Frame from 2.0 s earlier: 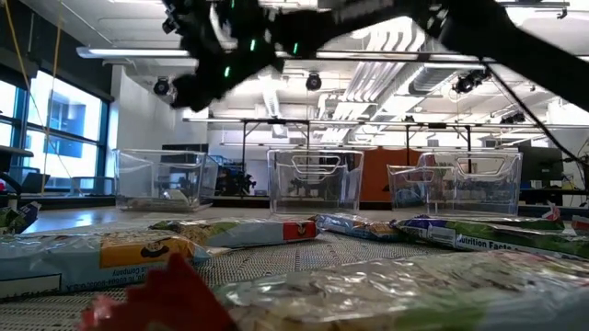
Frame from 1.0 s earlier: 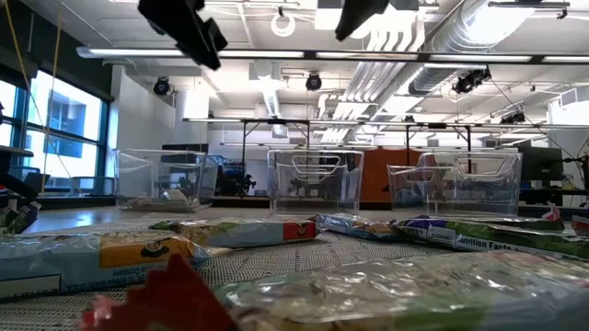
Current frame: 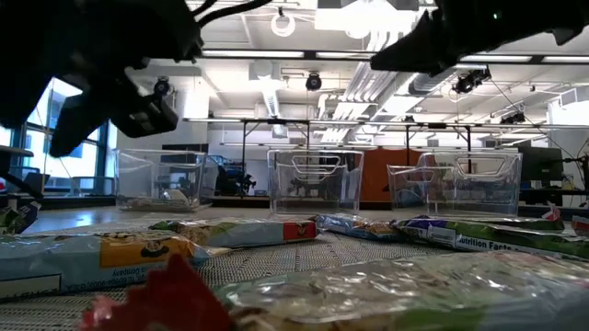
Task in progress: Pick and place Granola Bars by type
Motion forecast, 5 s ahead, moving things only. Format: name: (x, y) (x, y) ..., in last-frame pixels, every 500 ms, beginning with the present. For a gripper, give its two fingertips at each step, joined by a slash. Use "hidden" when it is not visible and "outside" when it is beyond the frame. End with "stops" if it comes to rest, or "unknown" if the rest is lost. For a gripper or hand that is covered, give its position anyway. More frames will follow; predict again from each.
purple and green granola bar: (9, 219) (8, 219) (2, 218) (2, 218) hidden hidden hidden (97, 197) (180, 178) (262, 160) (298, 165)
shiny green granola bar: (423, 302) (423, 302) (423, 302) (422, 302) (417, 303) (413, 304) stops
robot's left gripper: (58, 156)/(16, 133) (51, 216)/(11, 201) (31, 217)/outside (16, 216)/outside outside outside (54, 185)/(54, 185) (210, 153)/(209, 153) (302, 101)/(302, 101) (310, 94)/(310, 94) (307, 151)/(307, 151)
robot's right gripper: (371, 62)/(372, 65) (377, 68)/(376, 72) (376, 68)/(375, 72) (377, 71)/(376, 74) (378, 74)/(377, 77) (378, 76)/(377, 79) (378, 76)/(377, 79) (378, 76)/(377, 79) (378, 76)/(377, 79) (381, 83)/(380, 87) (380, 82)/(379, 85)

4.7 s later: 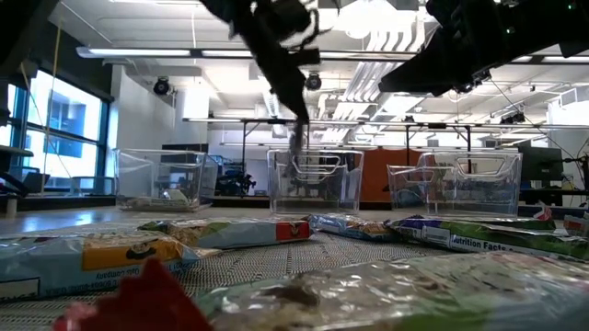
purple and green granola bar: (295, 153) (299, 173) (303, 193) (305, 205) stops
shiny green granola bar: (410, 304) (410, 304) (410, 304) (410, 304) (410, 304) (409, 304) (408, 305) (404, 306) (398, 307) stops
robot's left gripper: (310, 121)/(310, 121) (304, 168)/(304, 168) (295, 181)/(296, 183) (304, 115)/(306, 116) (304, 81)/(306, 81) (305, 81)/(306, 81) (305, 81)/(307, 81) (304, 82)/(306, 81) (303, 82)/(305, 82) (294, 86)/(295, 86) (294, 86)/(296, 86)
robot's right gripper: (381, 83)/(379, 86) (380, 83)/(379, 86) (385, 82)/(381, 85) (384, 94)/(375, 101) (417, 158)/(399, 167) (410, 215)/(396, 217) (427, 237)/(411, 238) (425, 235)/(424, 235) (381, 123)/(381, 123) (390, 152)/(383, 157) (399, 186)/(382, 196)

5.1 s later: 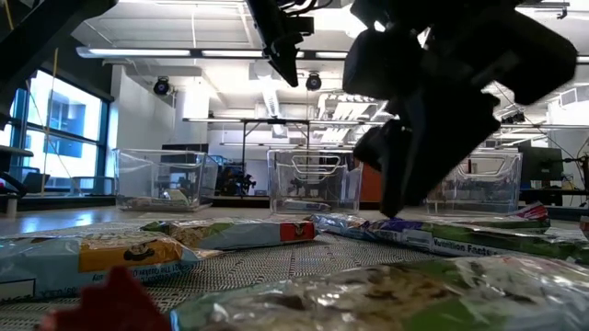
purple and green granola bar: (481, 241) (484, 242) (484, 242) (482, 240) (479, 240) (475, 244) (475, 244) (476, 244) (484, 241) (493, 238) (502, 235)
blue and brown granola bar: (351, 227) (346, 223) (356, 200) (367, 215) (364, 222) (370, 226) (370, 226) (370, 226) (374, 227) (378, 228) (383, 229)
red and green granola bar: (477, 224) (477, 224) (477, 224) (475, 225) (470, 225) (471, 225) (471, 225) (471, 225) (478, 227) (486, 229) (494, 231)
light blue and orange granola bar: (79, 264) (79, 264) (79, 264) (79, 264) (63, 267) (63, 267) (63, 267) (63, 267) (60, 269) (57, 271) (54, 274)
shiny green granola bar: (397, 307) (397, 307) (397, 307) (397, 307) (377, 312) (377, 312) (377, 312) (377, 312) (389, 315) (404, 319) (419, 323)
robot's right gripper: (403, 202)/(386, 209) (399, 213)/(383, 217) (418, 216)/(400, 222) (406, 227)/(392, 232) (391, 229)/(377, 235) (424, 178)/(407, 191) (447, 189)/(421, 190) (470, 220)/(441, 217) (500, 244)/(472, 238) (532, 242)/(497, 243) (521, 237)/(518, 238)

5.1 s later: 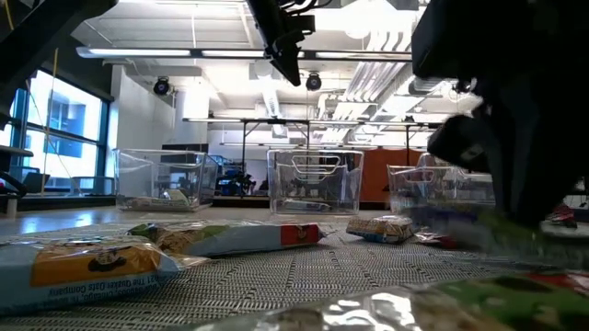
purple and green granola bar: (504, 234) (374, 106) (335, 134) (328, 174) (324, 192) (321, 203) stops
red and green granola bar: (495, 232) (495, 232) (495, 232) (495, 232) (495, 232) (495, 232) (495, 232) (495, 232) (495, 232) (502, 233) (510, 234)
robot's left gripper: (297, 85)/(299, 85) (293, 84)/(295, 84) (273, 46)/(275, 46) (270, 71)/(272, 69) stops
robot's right gripper: (516, 221)/(512, 222) (371, 85)/(371, 85) (333, 128)/(333, 128) (330, 175)/(331, 175) (321, 162)/(323, 161) (360, 71)/(360, 77) outside outside outside outside outside

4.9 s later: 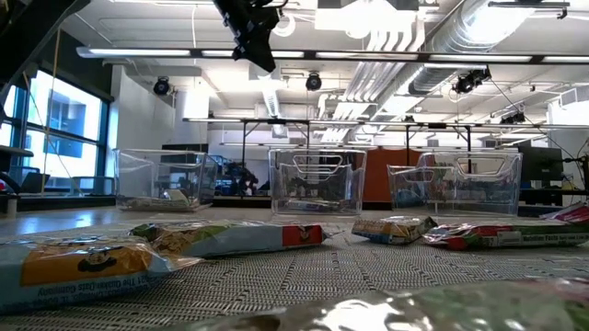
purple and green granola bar: hidden hidden hidden hidden hidden hidden hidden hidden hidden (342, 96) (336, 124)
blue and brown granola bar: (392, 230) (392, 230) (392, 230) (392, 230) (392, 230) (392, 230) (392, 230) (388, 230) (381, 230) stops
red and green granola bar: (510, 234) (510, 234) (510, 234) (510, 234) (510, 234) (510, 234) (510, 234) (505, 234) (499, 234) stops
light blue and red granola bar: (232, 239) (232, 239) (232, 239) (232, 239) (232, 239) (232, 239) (232, 239) (223, 239) (213, 239) stops
light blue and orange granola bar: (46, 273) (46, 273) (46, 273) (46, 273) (46, 273) (46, 273) (46, 273) (34, 271) (21, 270) stops
shiny green granola bar: (419, 326) (419, 326) (419, 326) (419, 326) (419, 326) (419, 326) (419, 326) (388, 326) (356, 325) (348, 325) (348, 325)
woven placemat: (298, 269) (298, 269) (298, 269) (298, 269) (298, 269) (298, 269) (298, 269) (290, 269) (281, 269) stops
robot's left gripper: (273, 71)/(275, 68) (273, 71)/(275, 68) (272, 71)/(274, 69) (270, 72)/(272, 70) (271, 72)/(273, 69) (271, 72)/(273, 69) (270, 72)/(273, 69) (271, 72)/(273, 69) (292, 55)/(293, 53) (288, 58)/(289, 56) (280, 61)/(281, 59)
robot's right gripper: outside outside (412, 70)/(412, 70) (455, 79)/(449, 86) outside outside outside outside outside (395, 92)/(395, 94) (340, 92)/(341, 93)

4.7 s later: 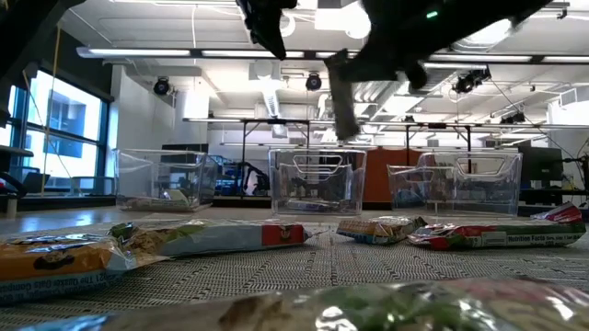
purple and green granola bar: (342, 96) (332, 143) (323, 181) (317, 196) stops
light blue and red granola bar: (211, 239) (211, 239) (211, 239) (211, 239) (211, 239) (211, 239) (211, 239) (211, 239) (219, 239) (228, 239) (237, 239)
robot's left gripper: (284, 60)/(284, 58) (283, 60)/(284, 58) (284, 60)/(285, 57) (282, 58)/(283, 55) (265, 40)/(265, 34) (239, 98)/(238, 93) (215, 145)/(212, 133) (222, 198)/(222, 189) (216, 224)/(219, 205) (259, 193)/(268, 159) (250, 240)/(265, 238)
robot's right gripper: (341, 76)/(342, 77) (331, 123)/(332, 124) (313, 155)/(316, 155) (314, 158)/(321, 159) (310, 97)/(316, 99) (376, 62)/(381, 64) (402, 51)/(402, 60) (408, 58)/(407, 65) (409, 45)/(407, 49) (411, 44)/(407, 46) (412, 55)/(407, 57)

